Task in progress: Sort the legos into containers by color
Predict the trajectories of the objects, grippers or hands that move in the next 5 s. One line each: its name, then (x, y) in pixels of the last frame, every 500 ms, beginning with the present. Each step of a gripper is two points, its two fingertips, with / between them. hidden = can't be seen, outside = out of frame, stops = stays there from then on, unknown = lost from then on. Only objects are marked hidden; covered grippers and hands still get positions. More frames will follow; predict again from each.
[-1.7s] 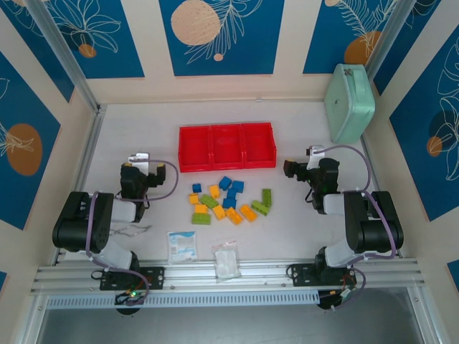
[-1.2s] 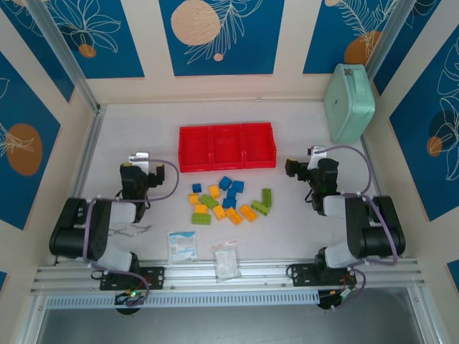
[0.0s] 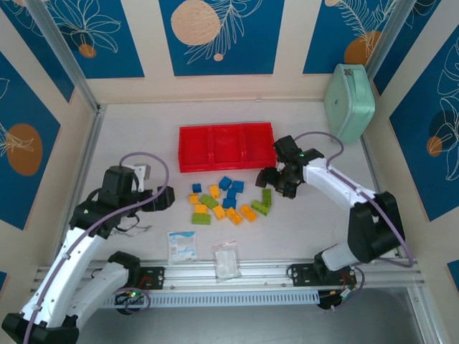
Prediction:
long green lego brick: (267, 197) (267, 197) (267, 197) (265, 191) (263, 161) (259, 143) (254, 144) stops
robot's left gripper: (145, 194)/(170, 193) (153, 194)/(176, 196) (155, 194)/(178, 195) (155, 194)/(178, 196) (155, 194)/(178, 196) (156, 193)/(178, 196) (161, 194)/(182, 198) (161, 194)/(182, 197) (165, 195)/(185, 198) stops
robot's right gripper: (262, 187)/(281, 193) (260, 193)/(277, 196) (262, 196)/(273, 197) (262, 191)/(270, 191) (259, 148)/(266, 148) (253, 137)/(260, 136) (246, 139)/(262, 137) (247, 157)/(267, 150) (262, 219)/(269, 197) (260, 219)/(265, 200) (263, 218)/(268, 202)

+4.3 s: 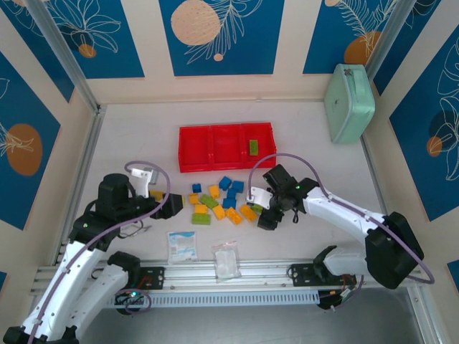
long green lego brick: (260, 208) (260, 207) (259, 206) (258, 206) (261, 177) (265, 140) (263, 147) (261, 152) hidden hidden hidden
robot's right gripper: (262, 222)/(267, 202) (261, 217)/(266, 199) (263, 217)/(267, 204) (261, 212)/(263, 207) (262, 199)/(264, 194) (264, 143)/(270, 142) (262, 149)/(268, 149) (258, 151)/(268, 149) (252, 155)/(270, 154) (240, 169)/(262, 173) (234, 179)/(251, 182)

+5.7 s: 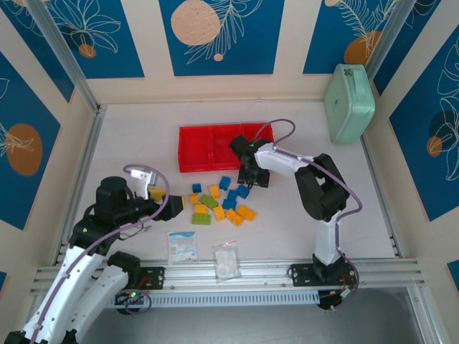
blue lego brick: (242, 191) (242, 191) (241, 191) (239, 191) hidden hidden (222, 141) (222, 145) stops
robot's right gripper: (247, 182)/(262, 184) (237, 182)/(256, 185) (234, 185)/(251, 190) (237, 186)/(247, 189) (236, 171)/(246, 172) (225, 134)/(235, 134) (218, 138)/(227, 138) (213, 137)/(233, 137) (218, 149)/(242, 149) (227, 188)/(250, 192) (229, 194)/(245, 196)

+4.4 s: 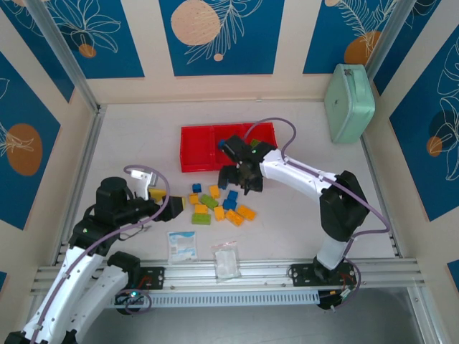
blue lego brick: (232, 196) (232, 196) (232, 196) (233, 196) (227, 175) (228, 152) (227, 148) (227, 152) stops
robot's right gripper: (227, 183)/(251, 186) (228, 193)/(245, 196) (228, 194)/(242, 196) (232, 193)/(239, 194) (224, 176)/(231, 176) (227, 144)/(234, 144) (223, 146)/(230, 146) (218, 147)/(232, 147) (220, 152)/(242, 154) (216, 177)/(237, 183) (219, 178)/(232, 183)

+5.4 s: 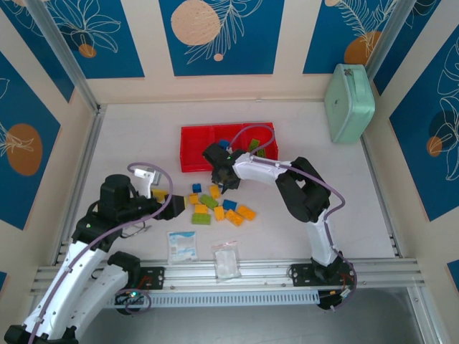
blue lego brick: (223, 182) hidden hidden (228, 138) stops
yellow lego brick: (214, 191) (214, 191) (214, 191) (214, 191) (214, 191) (214, 191) (214, 191) (214, 191) (214, 191) (209, 180) (202, 165)
robot's left gripper: (169, 193)/(187, 198) (169, 193)/(187, 198) (165, 192)/(184, 196) (160, 194)/(182, 198) (168, 202)/(191, 202) (180, 196)/(202, 197) (199, 191)/(216, 190) (207, 188)/(222, 188) (208, 190)/(221, 191) (213, 191)/(220, 191) (213, 172)/(220, 173)
robot's right gripper: (222, 179)/(230, 182) (214, 156)/(222, 156) (225, 125)/(232, 125) (219, 139)/(237, 137) (232, 134)/(256, 132) (270, 166)/(292, 168) (277, 181)/(299, 184) (278, 186)/(300, 190) stops

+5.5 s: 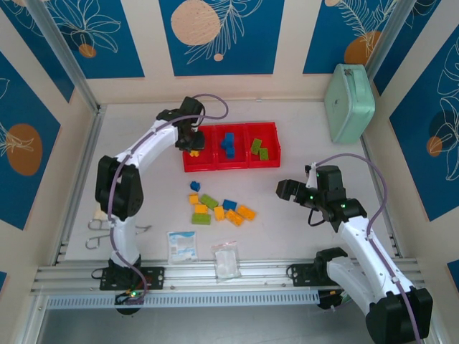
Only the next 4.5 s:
yellow lego brick: (194, 150) (199, 154) (203, 157) stops
small yellow lego brick: (194, 199) (194, 199) (194, 199) (194, 199) (194, 199) (193, 198) hidden hidden (196, 148) hidden
robot's left gripper: (192, 147)/(200, 148) (195, 146)/(203, 146) (188, 149)/(206, 149) (178, 189)/(199, 189) (186, 196)/(200, 195) (188, 198)/(196, 198) (191, 177)/(198, 176) (193, 140)/(200, 140) (191, 141)/(204, 141) (181, 160)/(204, 158)
robot's right gripper: (281, 188)/(301, 193) (281, 189)/(302, 196) (280, 191)/(301, 199) (274, 193)/(295, 200) (270, 193)/(291, 200) (270, 192)/(291, 199) (276, 186)/(297, 194) (282, 190)/(303, 199) (288, 194)/(309, 204) (285, 194)/(307, 204)

